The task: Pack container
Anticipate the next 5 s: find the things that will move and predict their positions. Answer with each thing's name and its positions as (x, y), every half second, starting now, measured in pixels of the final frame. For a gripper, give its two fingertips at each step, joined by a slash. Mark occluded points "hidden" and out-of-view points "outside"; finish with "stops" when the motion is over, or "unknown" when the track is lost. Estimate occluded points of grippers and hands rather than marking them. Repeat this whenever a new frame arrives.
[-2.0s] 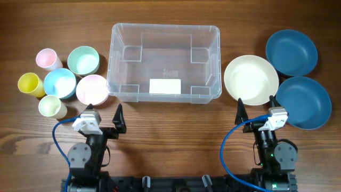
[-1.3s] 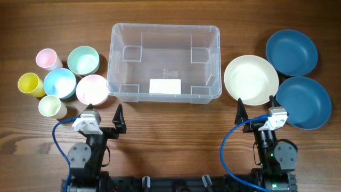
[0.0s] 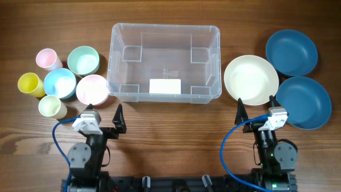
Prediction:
large cream bowl: (251, 80) (251, 80) (251, 80) (251, 80) (251, 80) (251, 80) (251, 80) (250, 80) (247, 81) (243, 82) (248, 73)
robot's right gripper: (241, 99)/(269, 97) (241, 99)/(270, 97) (249, 96)/(271, 99) (251, 96)/(266, 108) (262, 76)/(284, 93) (253, 88)/(274, 106) (259, 94)/(273, 112) (261, 96)/(268, 105) (261, 96)/(265, 102) (261, 96)/(261, 97) (272, 88)/(272, 89)

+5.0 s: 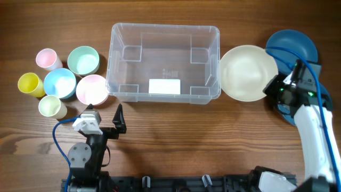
large cream bowl: (248, 73) (265, 58) (211, 63) (199, 67) (187, 70) (180, 71) stops
large dark blue bowl: (304, 102) (304, 102) (304, 102) (304, 102) (304, 102) (304, 102) (304, 102) (304, 102) (304, 102) (304, 102) (303, 110)
robot's right gripper: (272, 88)/(272, 89) (292, 76)/(292, 76) (243, 62)/(243, 62) (207, 57)/(207, 57) (206, 62)/(206, 62) (205, 63)/(212, 62) (293, 74)/(315, 89) (279, 90)/(304, 103) (272, 99)/(284, 105) (273, 99)/(282, 103) (275, 105)/(276, 105)

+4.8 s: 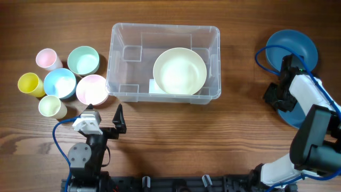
large dark blue bowl: (304, 104) (300, 119) (269, 67) (200, 42) (184, 55) (178, 73) stops
large dark blue bowl: (291, 53) (291, 53) (291, 53) (291, 53) (291, 53) (291, 53) (291, 53) (291, 54) (295, 63) (300, 68) (235, 49)
robot's right gripper: (271, 103)/(278, 107) (274, 109)/(274, 109) (267, 60)/(267, 60) (175, 64)/(175, 63) (162, 76)/(170, 70) (185, 64)/(204, 57) (306, 52)/(335, 67) (267, 60)/(291, 66) (269, 68)/(273, 69) (276, 63)/(276, 63) (207, 62)/(208, 62)

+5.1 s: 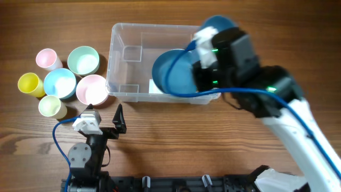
large dark blue bowl: (178, 73) (178, 73) (186, 70) hidden hidden hidden hidden hidden hidden hidden hidden
large dark blue bowl: (220, 45) (177, 67) (186, 68) (188, 68) stops
clear plastic bin: (164, 63) (164, 63) (170, 63) stops
robot's left gripper: (92, 105)/(119, 105) (92, 105)/(119, 105) (92, 105)/(119, 105) (92, 105)/(119, 105) (92, 105)/(119, 105) (92, 105)/(119, 105) (91, 104)/(119, 104) (85, 102)/(112, 99) (92, 85)/(118, 80) (83, 116)/(99, 94) (90, 124)/(92, 99)
robot's right gripper: (192, 66)/(192, 66) (161, 81)/(161, 81) (167, 80)/(178, 71) (173, 66)/(199, 54) (252, 45)/(286, 50) stops

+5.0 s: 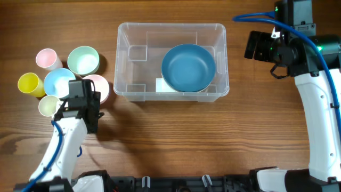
small pink bowl: (93, 90) (93, 90) (91, 92) (82, 80) (90, 56) (116, 52) (142, 49) (146, 55) stops
robot's left gripper: (90, 124)/(92, 99) (90, 116)/(91, 101) (89, 109)/(89, 109) (82, 104)/(82, 104) (83, 59)/(83, 59) (136, 28)/(136, 28) (138, 42)/(138, 42) (129, 43)/(142, 38) (74, 43)/(95, 38) (86, 49)/(101, 49) (91, 61)/(102, 61)

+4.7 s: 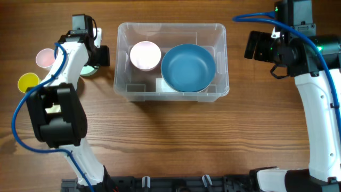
small mint green bowl: (84, 61) (82, 62) (80, 63) hidden hidden (143, 54) stops
robot's left gripper: (93, 60)/(107, 60) (91, 63)/(100, 63) (95, 62)/(95, 62) (103, 22)/(104, 22) (156, 47)/(156, 47) (160, 54)/(160, 54) (152, 49)/(164, 53) (155, 46)/(155, 46) (145, 58)/(145, 58) (144, 54)/(145, 54) (65, 67)/(82, 62)

